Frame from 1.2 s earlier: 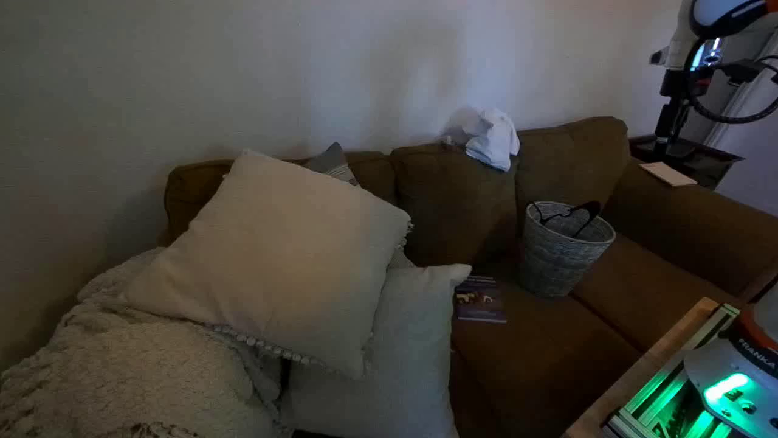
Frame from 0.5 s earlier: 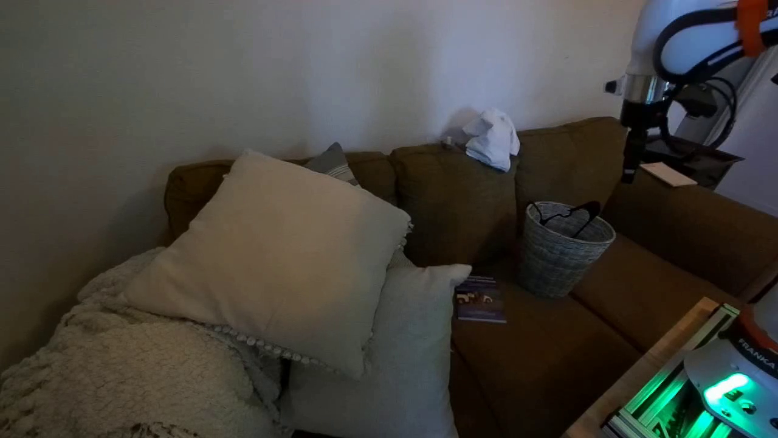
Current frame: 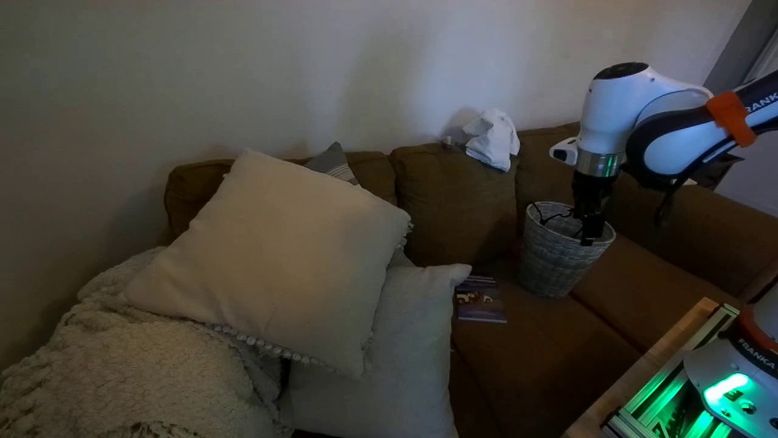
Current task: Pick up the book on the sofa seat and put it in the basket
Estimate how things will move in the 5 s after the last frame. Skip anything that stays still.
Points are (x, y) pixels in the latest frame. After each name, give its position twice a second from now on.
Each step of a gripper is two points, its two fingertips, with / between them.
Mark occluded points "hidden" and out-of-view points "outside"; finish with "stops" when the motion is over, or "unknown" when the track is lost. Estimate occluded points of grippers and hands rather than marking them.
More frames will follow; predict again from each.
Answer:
gripper: (577, 217)/(586, 242) (568, 216)/(570, 242) (576, 235)/(571, 267) (579, 263)/(580, 296) (573, 264)/(576, 297) (528, 274)/(536, 305) (508, 288)/(518, 316) (493, 299)/(504, 327) (493, 304)/(500, 332) (493, 299)/(495, 327) (488, 306)/(490, 333)

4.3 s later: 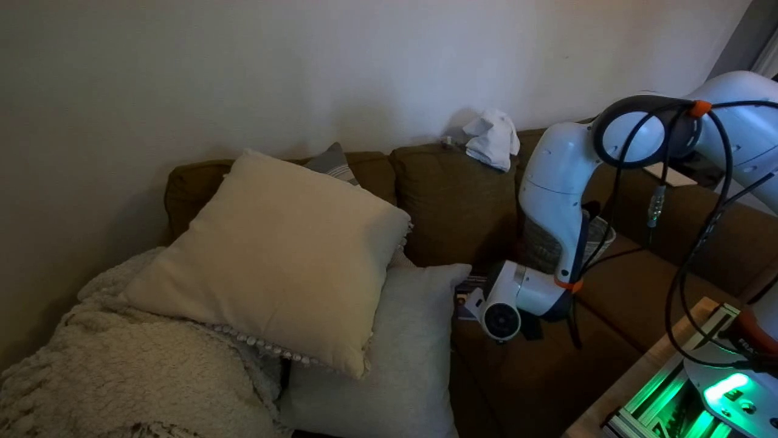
purple book: (480, 299) (480, 299) (480, 299) hidden hidden hidden (495, 249) (500, 213) (522, 205) (549, 190) (568, 181)
gripper: (492, 301)/(497, 330) (491, 303)/(492, 330) (486, 304)/(489, 330) (490, 283)/(488, 307) (497, 276)/(494, 287) (499, 271)/(498, 273) (500, 248)/(498, 250) (522, 216)/(519, 218) (546, 205)/(543, 207) (565, 191)/(562, 192) (587, 176)/(583, 177)

